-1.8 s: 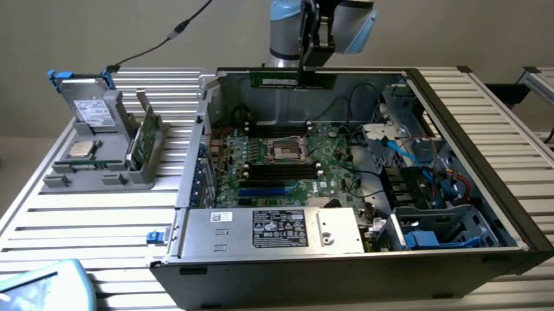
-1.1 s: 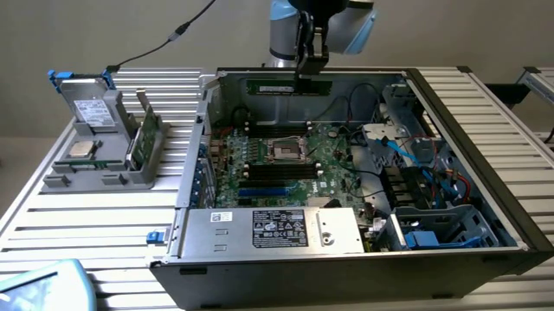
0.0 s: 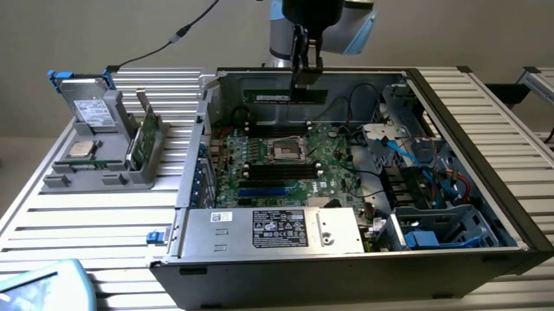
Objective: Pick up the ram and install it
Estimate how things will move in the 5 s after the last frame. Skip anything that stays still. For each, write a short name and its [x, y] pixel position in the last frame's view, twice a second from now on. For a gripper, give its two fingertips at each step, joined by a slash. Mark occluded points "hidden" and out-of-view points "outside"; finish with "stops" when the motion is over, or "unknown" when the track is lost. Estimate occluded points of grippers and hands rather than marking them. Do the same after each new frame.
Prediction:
green RAM stick: [286, 97] [285, 100] [285, 104] [285, 110] [284, 114] [284, 118] [284, 123] [284, 126] [284, 130] [284, 133] [284, 135]
gripper: [297, 94]/[297, 96] [297, 98]/[297, 100] [297, 103]/[297, 104] [296, 107]/[297, 108] [296, 111]/[296, 113] [296, 116]/[296, 117] [295, 120]/[295, 121] [295, 124]/[295, 125] [294, 127]/[294, 128] [294, 131]/[294, 132] [294, 133]/[294, 135]

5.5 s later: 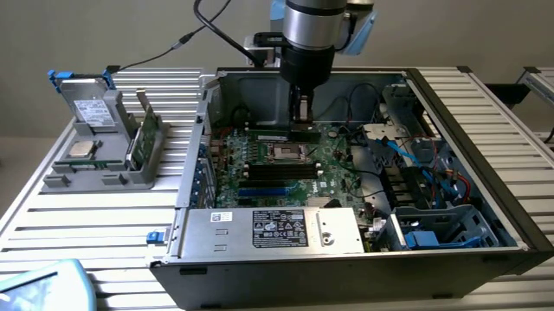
green RAM stick: [285, 137] [285, 138] [285, 140] [285, 142] [285, 145] [285, 148] [285, 151] [284, 153] [284, 156] [284, 158] [284, 160]
gripper: [294, 136]/[294, 137] [294, 137]/[294, 138] [295, 138]/[295, 139] [295, 140]/[295, 141] [295, 143]/[295, 144] [295, 146]/[295, 147] [294, 150]/[294, 151] [294, 152]/[294, 154] [293, 155]/[294, 156] stops

